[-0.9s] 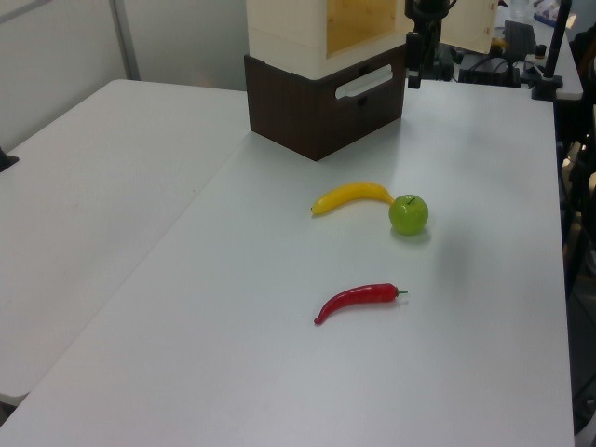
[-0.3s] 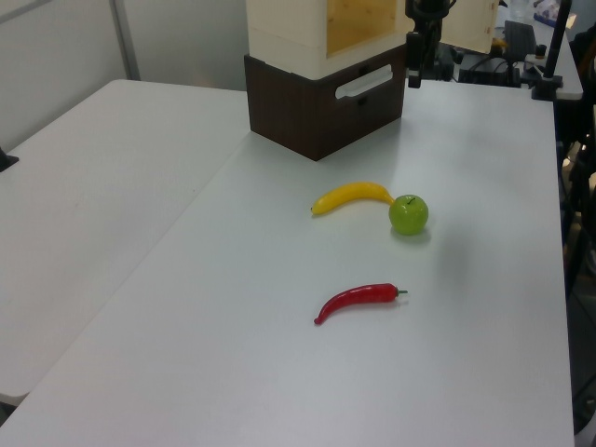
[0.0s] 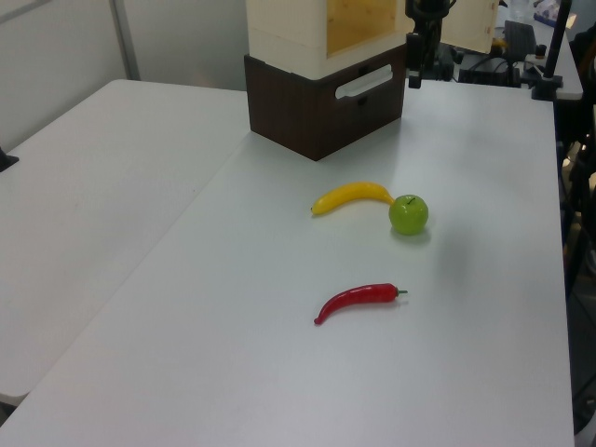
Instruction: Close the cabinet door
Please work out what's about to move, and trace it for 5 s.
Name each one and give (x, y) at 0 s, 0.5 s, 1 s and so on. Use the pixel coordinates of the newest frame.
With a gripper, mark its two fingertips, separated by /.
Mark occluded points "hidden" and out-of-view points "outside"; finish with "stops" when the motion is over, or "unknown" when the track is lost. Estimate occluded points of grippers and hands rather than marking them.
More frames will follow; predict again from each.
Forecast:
cream cabinet door with orange handle: (449, 19) (449, 19) (449, 19) (449, 19) (449, 19) (449, 19) (449, 19) (446, 19) (433, 23) (395, 23) (369, 22)
gripper: (428, 70)/(416, 87) (423, 82)/(420, 87) (422, 77)/(422, 77) (428, 31)/(428, 31) outside outside outside outside outside (409, 3)/(409, 3) (371, 3)/(371, 3)

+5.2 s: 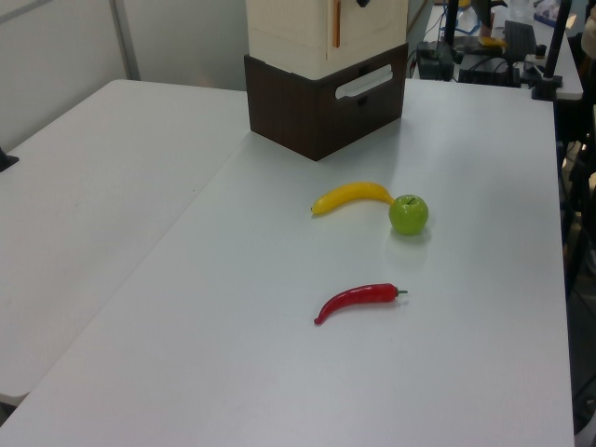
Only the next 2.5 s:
gripper: (361, 4)/(361, 4) (351, 2)/(351, 2) (349, 7)/(349, 7) (355, 51)/(355, 52) (377, 80)/(377, 80) (402, 94)/(402, 95)

